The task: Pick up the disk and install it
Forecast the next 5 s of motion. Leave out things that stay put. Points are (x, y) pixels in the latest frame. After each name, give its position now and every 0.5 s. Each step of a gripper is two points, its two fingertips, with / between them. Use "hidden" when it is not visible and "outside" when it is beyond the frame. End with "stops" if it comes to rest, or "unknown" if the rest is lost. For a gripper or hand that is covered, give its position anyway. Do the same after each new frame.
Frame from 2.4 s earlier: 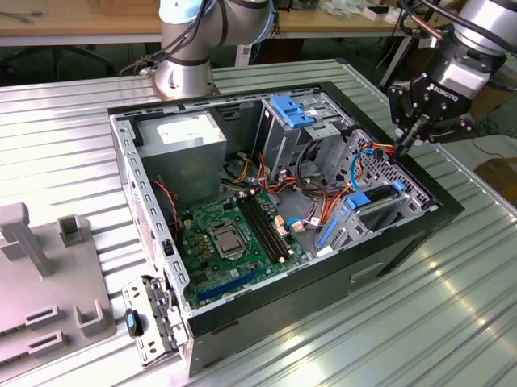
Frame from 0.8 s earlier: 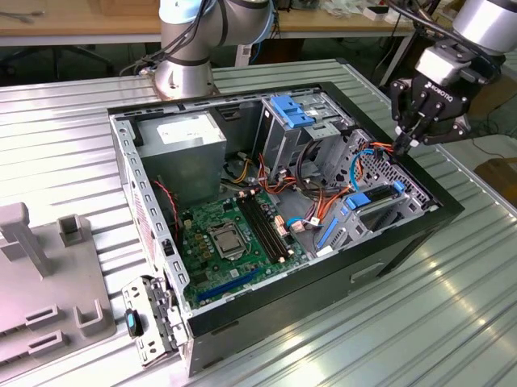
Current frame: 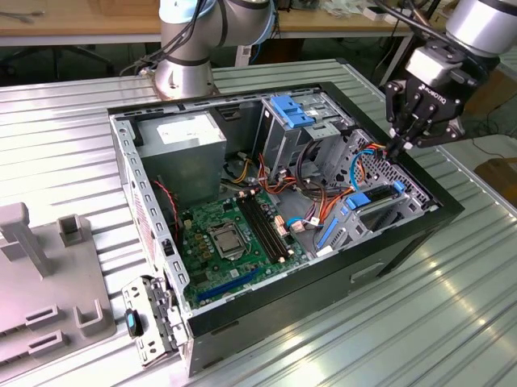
black SATA power connector: (390, 155) (390, 155) (390, 156) (389, 156) (391, 158) (392, 160) (393, 162) (395, 164) (394, 167) (393, 171) (392, 176)
gripper: (395, 149)/(398, 151) (395, 149)/(398, 152) (396, 149)/(398, 152) (396, 149)/(398, 152) (396, 149)/(398, 152) (395, 149)/(398, 152) (396, 152)/(399, 155) (401, 157)/(403, 160) (402, 162)/(405, 165) (400, 167)/(403, 170) (398, 169)/(401, 173)

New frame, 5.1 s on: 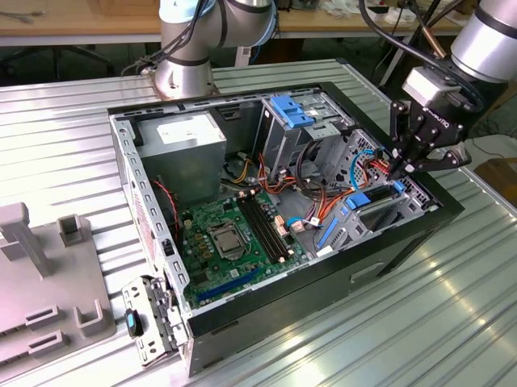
black SATA power connector: (392, 177) (389, 179) (387, 182) (385, 184) stops
gripper: (398, 169)/(401, 173) (395, 172)/(398, 175) (393, 174)/(396, 177) (391, 176)/(394, 179) stops

